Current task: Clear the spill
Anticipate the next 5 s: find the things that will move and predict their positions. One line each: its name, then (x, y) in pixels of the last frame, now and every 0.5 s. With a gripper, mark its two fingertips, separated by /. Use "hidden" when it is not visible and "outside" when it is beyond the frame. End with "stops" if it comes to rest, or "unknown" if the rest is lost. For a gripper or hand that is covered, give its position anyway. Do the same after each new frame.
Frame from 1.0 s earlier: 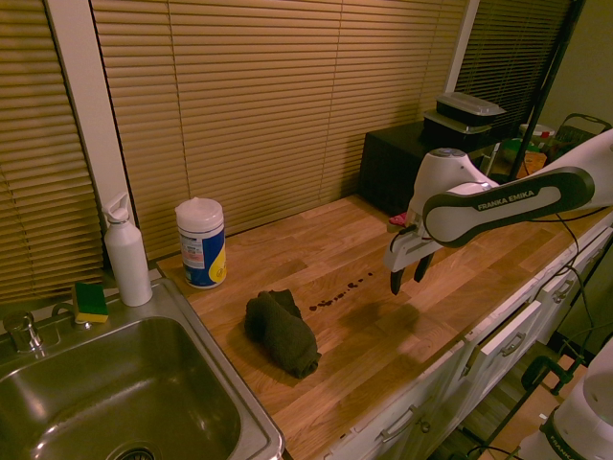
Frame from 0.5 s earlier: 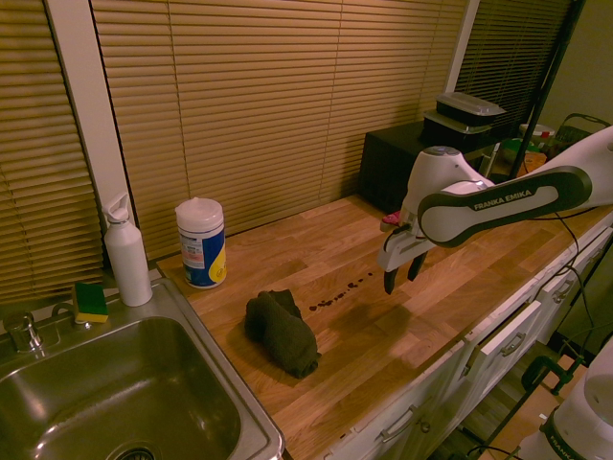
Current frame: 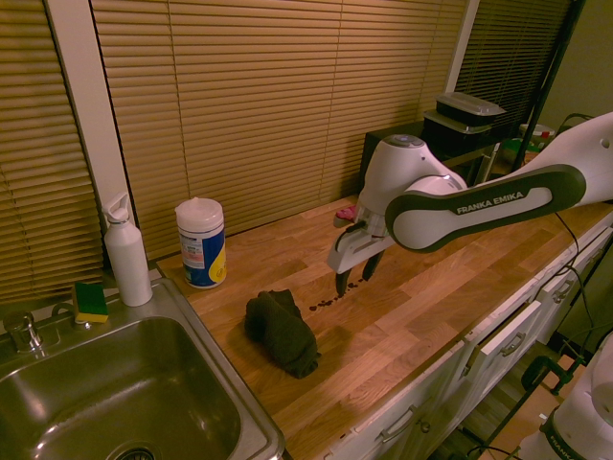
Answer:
dark green rolled towel: (283, 333) (283, 333) (283, 333) (283, 333) (283, 333) (287, 332) (299, 321) (320, 301) (354, 279) (386, 265) (397, 262)
gripper: (372, 275)/(348, 289) (327, 276)/(300, 290) (297, 287)/(267, 302) (288, 299)/(260, 315) (288, 306)/(262, 320) (288, 309)/(274, 317) (300, 297)/(294, 300) (319, 280)/(316, 282) (356, 263)/(353, 265) (393, 250)/(390, 251) (400, 248)/(397, 249)

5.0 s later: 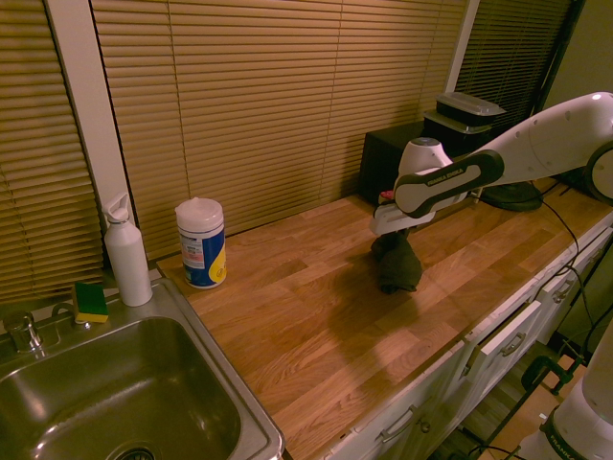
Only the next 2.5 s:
dark green rolled towel: (397, 262) (375, 276) (344, 298) (318, 315) (306, 320) (293, 324)
gripper: (400, 248)/(397, 249) (366, 264)/(363, 266) (334, 290)/(330, 292) (299, 307)/(295, 310) (274, 315)/(270, 317) (275, 309)/(268, 314)

